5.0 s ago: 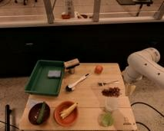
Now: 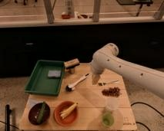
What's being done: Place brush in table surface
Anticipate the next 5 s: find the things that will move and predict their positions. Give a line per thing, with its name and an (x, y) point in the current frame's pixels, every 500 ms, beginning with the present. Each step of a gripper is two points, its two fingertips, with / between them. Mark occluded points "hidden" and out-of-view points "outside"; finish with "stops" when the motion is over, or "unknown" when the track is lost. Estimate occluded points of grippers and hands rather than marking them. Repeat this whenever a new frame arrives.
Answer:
robot's right gripper: (93, 84)/(89, 67) (92, 81)/(88, 65) (93, 79)/(88, 63) (93, 77)/(88, 61) (93, 75)/(89, 60) (93, 74)/(90, 59) (91, 75)/(88, 60) (88, 79)/(84, 64) (88, 80)/(83, 66) (87, 83)/(81, 69) (85, 85)/(80, 72)

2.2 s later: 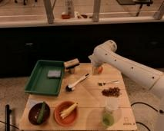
robot's right gripper: (93, 75)/(89, 59) (93, 74)/(90, 58) (88, 77)/(84, 62) (88, 79)/(83, 65) (88, 81)/(82, 67) (86, 84)/(81, 71) (85, 85)/(79, 72) (84, 86)/(79, 74) (84, 87)/(78, 75) (81, 85)/(79, 79) (79, 82)/(79, 81)

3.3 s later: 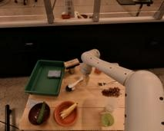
white dish brush with black head: (77, 83) (77, 83) (78, 82) (79, 82) (80, 82) (81, 82) (82, 82) (82, 81) (83, 81) stops
robot's right gripper: (84, 85)/(79, 73) (84, 87)/(79, 75) (82, 86)/(78, 78) (80, 82)/(79, 81) (80, 82)/(79, 82) (81, 80)/(80, 79) (82, 79)/(82, 79) (84, 80)/(84, 79) (87, 82)/(87, 81) stops

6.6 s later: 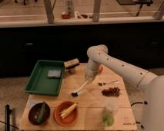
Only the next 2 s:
white dish brush with black head: (85, 85) (85, 86) (86, 90) (87, 95) (88, 99)
robot's right gripper: (87, 84)/(86, 84) (87, 85)/(87, 84) (88, 88)/(88, 88) (89, 93)/(89, 93) (90, 97)/(89, 97)

